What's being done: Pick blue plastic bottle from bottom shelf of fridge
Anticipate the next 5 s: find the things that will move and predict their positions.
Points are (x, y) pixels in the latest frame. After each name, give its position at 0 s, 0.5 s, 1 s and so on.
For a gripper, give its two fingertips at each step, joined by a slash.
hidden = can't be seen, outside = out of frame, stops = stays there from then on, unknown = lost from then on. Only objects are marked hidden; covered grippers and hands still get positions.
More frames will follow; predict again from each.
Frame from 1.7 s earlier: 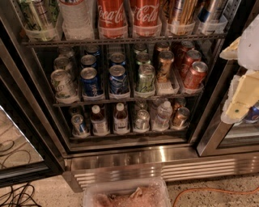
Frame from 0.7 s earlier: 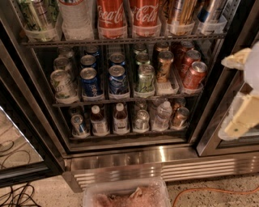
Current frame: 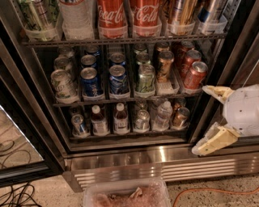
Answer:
robot gripper: (203, 88)/(193, 152) (201, 83)/(189, 146) (194, 90)/(175, 150) (182, 105)/(155, 160) (167, 107)/(138, 162) (167, 110)/(138, 163) (166, 117)/(136, 168) (163, 127)/(132, 174) (160, 135)/(129, 179) (158, 140)/(127, 181) (156, 141)/(124, 182)

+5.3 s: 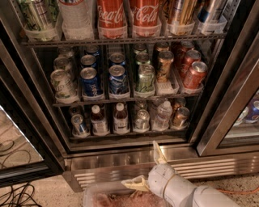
robot gripper: (154, 142)/(122, 182) (152, 142)/(119, 182) (152, 143)/(118, 181) (150, 142)/(119, 178) (149, 140)/(120, 176) (148, 139)/(120, 174) (148, 139)/(119, 173) (145, 133)/(115, 166) (144, 131)/(113, 163) (143, 128)/(113, 161) (138, 124)/(110, 159)

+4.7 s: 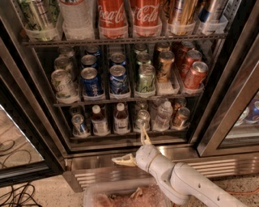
robot gripper: (142, 126)/(113, 160) (136, 124)/(109, 158) (130, 123)/(104, 158) (130, 120)/(104, 154) (131, 112)/(105, 144) (131, 110)/(105, 141) (130, 110)/(103, 140) (128, 110)/(102, 138) (126, 111)/(106, 129) (124, 113)/(108, 128) (123, 113)/(109, 127)

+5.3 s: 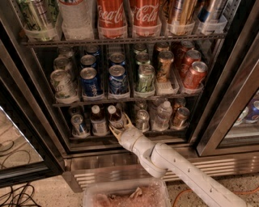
plastic tea bottle with white cap: (117, 119) (118, 121) (120, 123) (119, 122) (118, 125) (117, 129) (123, 135) (123, 135) (124, 140) (125, 146) (125, 148)
robot gripper: (123, 113)/(110, 127) (125, 113)/(111, 126) (127, 112)/(112, 125) (125, 112)/(111, 125) (124, 115)/(110, 130) (123, 120)/(108, 137) (127, 127)/(114, 145) (129, 127)/(115, 144) (129, 130)/(115, 149) (130, 136)/(115, 155) (131, 137)/(115, 157)

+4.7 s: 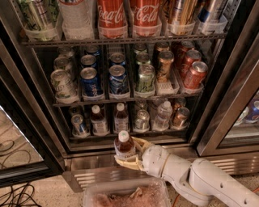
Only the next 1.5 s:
plastic tea bottle with white cap: (125, 148) (125, 148) (128, 157) (132, 167)
robot gripper: (130, 138)/(115, 157) (131, 137)/(115, 157) (134, 145)/(118, 166) (136, 152)/(120, 175)

